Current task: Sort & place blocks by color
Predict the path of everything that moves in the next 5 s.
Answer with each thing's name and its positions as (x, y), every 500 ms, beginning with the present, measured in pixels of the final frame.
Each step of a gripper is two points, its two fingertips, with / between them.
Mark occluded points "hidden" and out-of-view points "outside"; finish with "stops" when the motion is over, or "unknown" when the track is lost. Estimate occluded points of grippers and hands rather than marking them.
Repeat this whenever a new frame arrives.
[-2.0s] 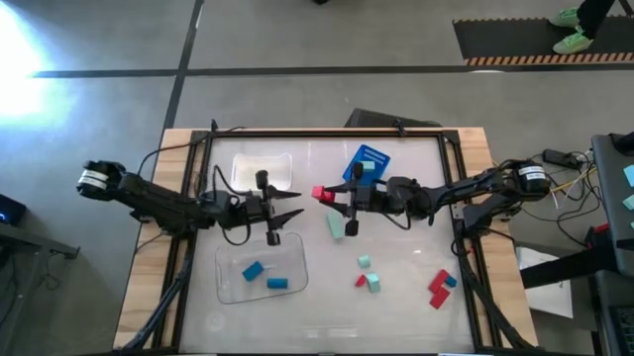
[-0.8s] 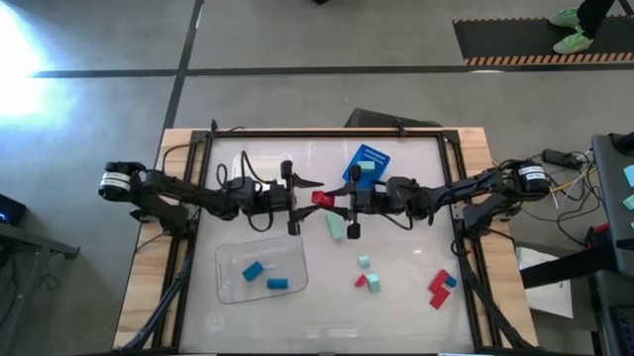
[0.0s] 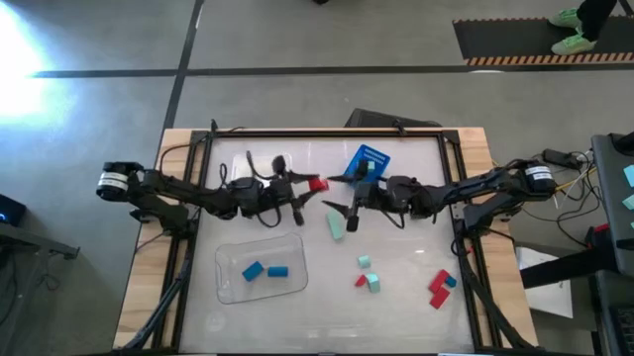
red rectangular block: (318, 185) (273, 156) hidden hidden hidden hidden hidden (255, 172) stops
robot's left gripper: (320, 177)/(323, 185) (272, 150)/(280, 154) (259, 155)/(267, 158) (257, 160)/(265, 163) (256, 160)/(266, 165) (266, 152)/(276, 160) (270, 146)/(278, 157) (264, 147)/(273, 158) stops
robot's right gripper: (323, 199)/(327, 178) (337, 185)/(345, 166) (336, 187)/(343, 168) (336, 187)/(343, 168) (336, 187)/(344, 168) (345, 199)/(353, 186) (336, 218)/(347, 207) (332, 231)/(346, 220) (329, 233)/(342, 223) (333, 230)/(338, 226) (340, 218)/(345, 213)

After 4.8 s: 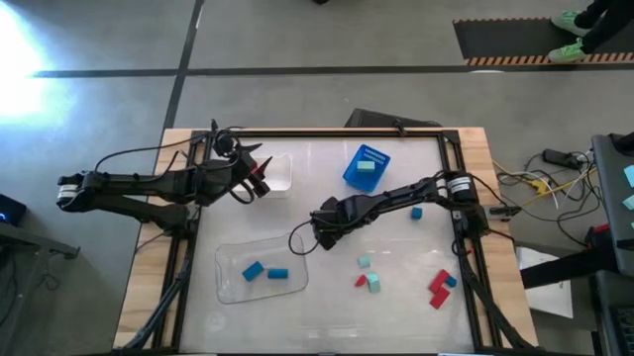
robot's left gripper: (262, 145)/(270, 156) (262, 145)/(271, 156) (262, 145)/(271, 156) (262, 146)/(271, 157) (262, 146)/(271, 157) (262, 146)/(271, 157) (262, 146)/(271, 157) (262, 146)/(271, 157) (262, 146)/(271, 157) (262, 146)/(271, 156) (277, 165)/(284, 177)
robot's right gripper: (335, 227)/(340, 223) (345, 197)/(350, 192) (363, 177)/(365, 172) (365, 173)/(369, 166) (365, 175)/(370, 166) (368, 189)/(377, 181) (391, 209)/(404, 202) (410, 216)/(424, 212) (412, 214)/(420, 212) (401, 203)/(407, 200) (354, 194)/(358, 188)

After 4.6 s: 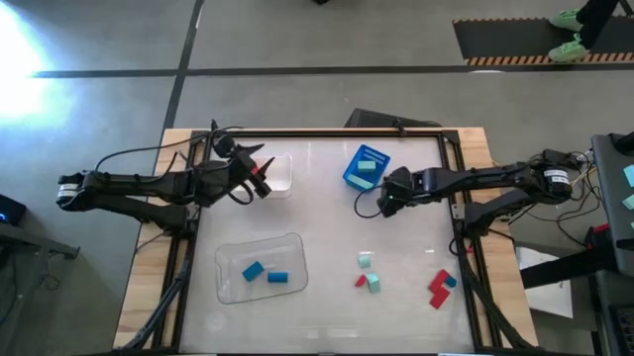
robot's left gripper: (264, 146)/(273, 157) (282, 171)/(288, 183) (309, 194)/(313, 208) (324, 199)/(328, 214) (330, 203)/(332, 214) (339, 210)/(340, 223) (341, 209)/(341, 223) (341, 211)/(341, 222) (341, 211)/(341, 221) (339, 210)/(339, 220) (299, 214)/(303, 223)
robot's right gripper: (393, 198)/(400, 195) (345, 200)/(347, 192) (337, 217)/(334, 207) (338, 222)/(336, 213) (341, 226)/(340, 219) (340, 221)/(340, 214) (340, 223)/(340, 215) (338, 223)/(338, 216) (337, 223)/(337, 214) (338, 223)/(338, 209) (348, 215)/(348, 199)

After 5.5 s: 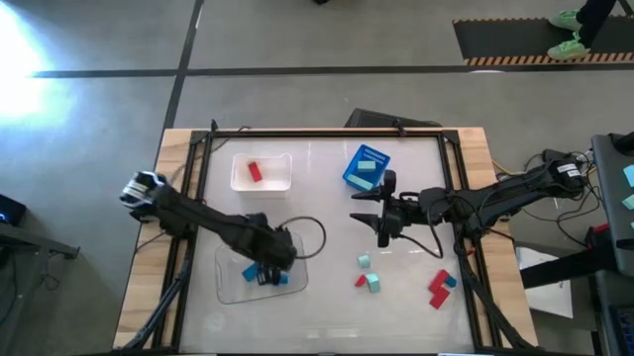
robot's left gripper: (268, 246)/(270, 256) (264, 252)/(266, 262) (270, 246)/(271, 260) (304, 216)/(303, 231) (298, 188)/(302, 204) (290, 189)/(294, 204) stops
robot's right gripper: (350, 214)/(351, 198) (350, 215)/(351, 199) (350, 216)/(351, 199) (359, 231)/(360, 215) (362, 241)/(369, 229) (366, 257)/(378, 250) (355, 263)/(367, 256) (357, 268)/(369, 260) (360, 265)/(366, 261) (359, 203)/(365, 198) (366, 159)/(370, 155)

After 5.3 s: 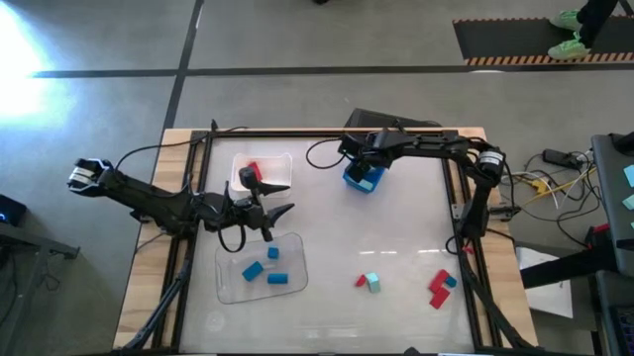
small red wedge block: (361, 281) (361, 281) (361, 281) hidden hidden hidden hidden (328, 219) (325, 210) (320, 215) (320, 218)
robot's left gripper: (290, 188)/(294, 203) (290, 188)/(294, 203) (290, 188)/(294, 203) (290, 188)/(294, 203) (290, 188)/(294, 203) (290, 188)/(294, 203) (290, 189)/(294, 204) (295, 202)/(297, 218) (304, 208)/(305, 225) (313, 209)/(314, 226) (317, 206)/(318, 224)
robot's right gripper: (364, 159)/(371, 151) (353, 188)/(359, 180) (361, 259)/(361, 245) (365, 284)/(359, 268) (364, 288)/(358, 275) (359, 283)/(357, 278) (347, 257)/(346, 253) (322, 216)/(323, 211) (321, 213)/(322, 207) (321, 217)/(322, 212) (321, 220)/(321, 214)

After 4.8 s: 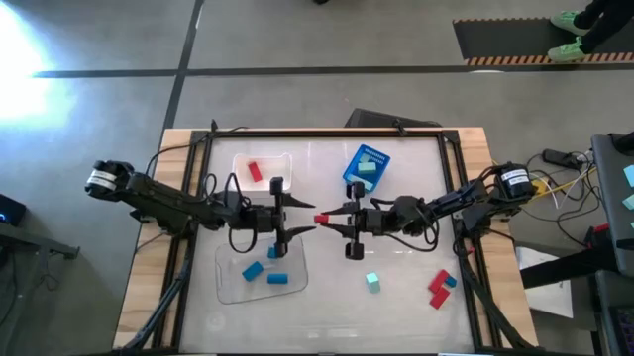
small red wedge block: (321, 219) (319, 215) (319, 215) (298, 192) (270, 160) hidden hidden hidden (268, 179) stops
robot's left gripper: (315, 208)/(316, 226) (319, 206)/(320, 222) (319, 212)/(319, 218) (315, 197)/(316, 203) (264, 164)/(267, 167) (260, 168)/(269, 175) (260, 168)/(269, 175) (278, 165)/(285, 174) (281, 159)/(288, 170) stops
robot's right gripper: (321, 221)/(322, 216) (320, 219)/(320, 213) (319, 218)/(319, 209) (324, 205)/(329, 185) (339, 200)/(345, 184) (338, 204)/(344, 189) (341, 217)/(345, 204) (351, 255)/(355, 246) (374, 271)/(385, 263) (366, 292)/(378, 284) (368, 288)/(381, 281)

